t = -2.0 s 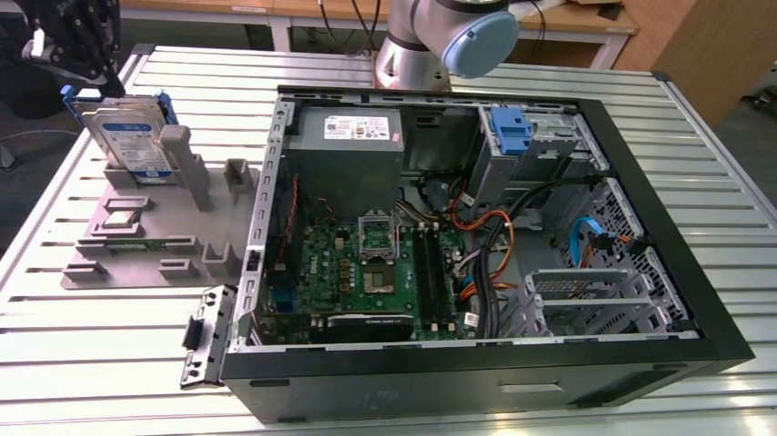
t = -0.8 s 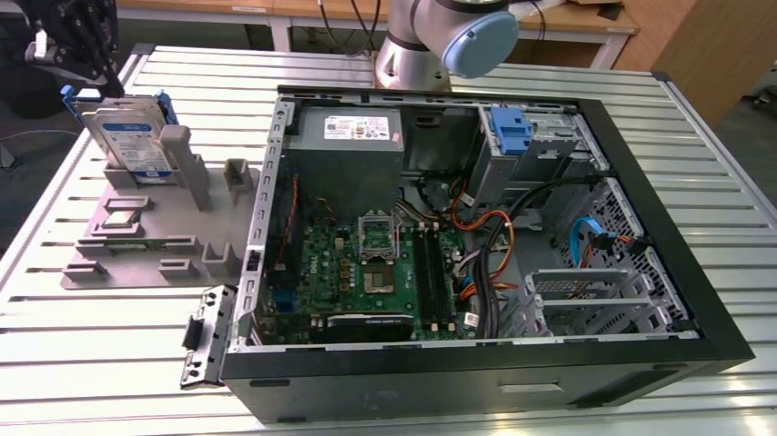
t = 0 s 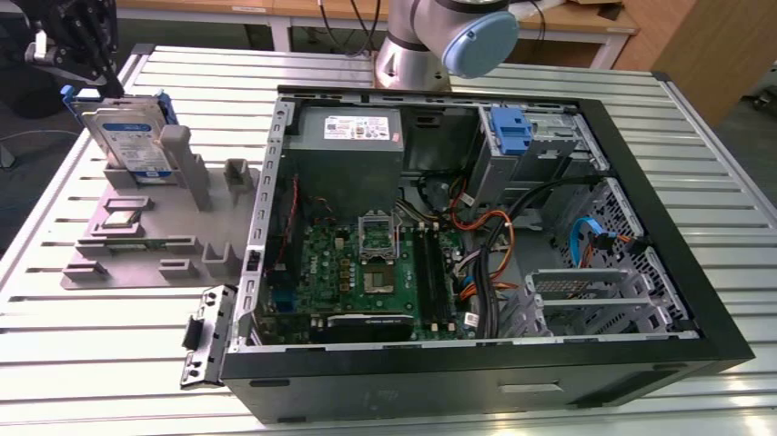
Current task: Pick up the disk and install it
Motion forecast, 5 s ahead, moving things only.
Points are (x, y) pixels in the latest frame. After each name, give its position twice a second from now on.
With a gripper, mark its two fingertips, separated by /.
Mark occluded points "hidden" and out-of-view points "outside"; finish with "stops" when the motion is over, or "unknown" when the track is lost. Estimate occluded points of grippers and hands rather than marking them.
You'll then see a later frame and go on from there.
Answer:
gripper: (119, 105)/(118, 105) (119, 105)/(118, 105) (120, 104)/(118, 107) (123, 98)/(114, 112) (125, 93)/(110, 116) (127, 89)/(107, 118) (127, 89)/(107, 118) (127, 89)/(108, 119) (127, 90)/(108, 120) (128, 91)/(109, 121) (130, 96)/(111, 125)

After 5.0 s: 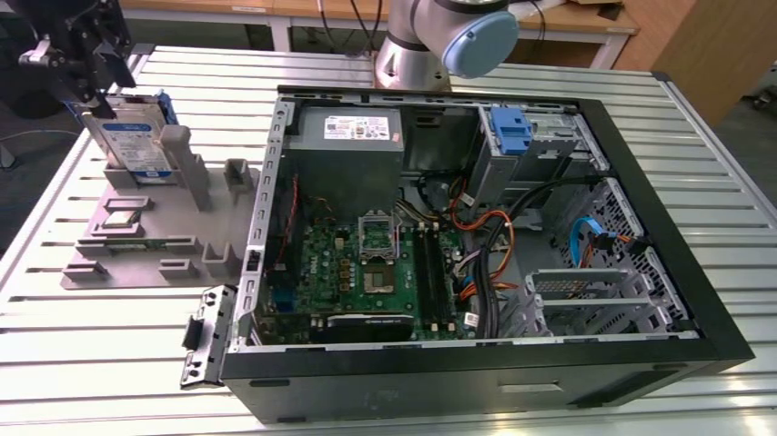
gripper: (130, 96)/(111, 125) (132, 102)/(113, 131) (131, 106)/(113, 136) (131, 108)/(114, 138) stops

